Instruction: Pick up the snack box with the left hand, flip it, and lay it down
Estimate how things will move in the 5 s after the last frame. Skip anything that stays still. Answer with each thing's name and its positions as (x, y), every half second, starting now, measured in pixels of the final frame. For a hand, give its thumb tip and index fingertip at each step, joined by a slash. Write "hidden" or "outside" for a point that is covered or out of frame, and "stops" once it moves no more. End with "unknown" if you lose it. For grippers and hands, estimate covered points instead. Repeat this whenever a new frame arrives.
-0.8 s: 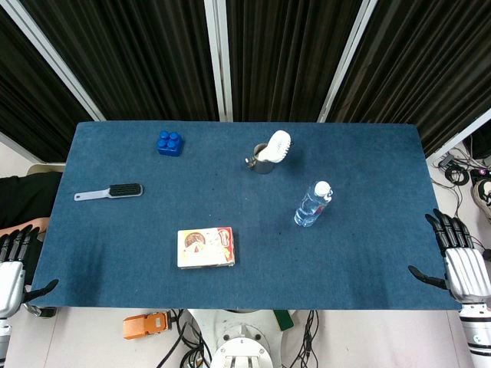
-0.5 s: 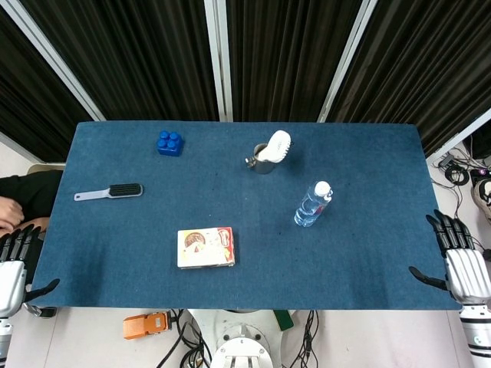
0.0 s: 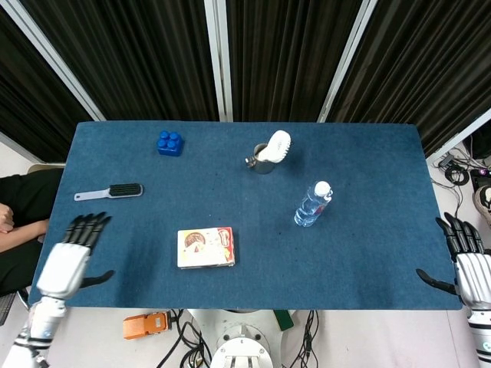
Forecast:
yellow and red snack box: (206, 248) (206, 248) (206, 248) (206, 248) (206, 248) (221, 233) (236, 218) (223, 211) (213, 209) (202, 206) (200, 206)
left robot hand: (114, 271)/(111, 217) (181, 268)/(195, 215) (214, 274)/(232, 224) (223, 270)/(239, 222) (221, 265)/(234, 220) (233, 252)/(244, 207) (245, 236)/(251, 192) (228, 227)/(232, 185) (215, 225)/(218, 183) (203, 224)/(201, 174) (197, 224)/(201, 171)
right robot hand: (417, 269)/(436, 218) (420, 269)/(440, 218) (422, 270)/(444, 220) (424, 272)/(447, 221) (423, 272)/(445, 222) stops

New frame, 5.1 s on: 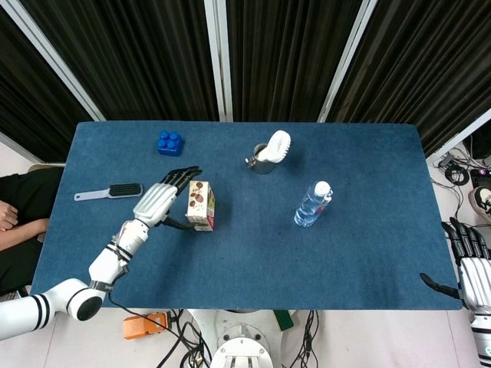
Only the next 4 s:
yellow and red snack box: (200, 206) (200, 206) (200, 206) (209, 205) (223, 204) (218, 211) (206, 209) stops
left robot hand: (196, 225)/(202, 171) (205, 224)/(216, 173) (209, 225)/(219, 182) (216, 219)/(218, 188) (221, 218)/(224, 186) (211, 226)/(216, 195) (196, 230)/(206, 183) (143, 230)/(141, 179) (111, 231)/(102, 177)
right robot hand: (420, 273)/(441, 222) (422, 274)/(444, 223) (422, 273)/(443, 222) (422, 274)/(444, 223) (423, 275)/(445, 224) (424, 276)/(447, 225) (423, 276)/(447, 225) (427, 276)/(451, 225) (430, 276)/(453, 225)

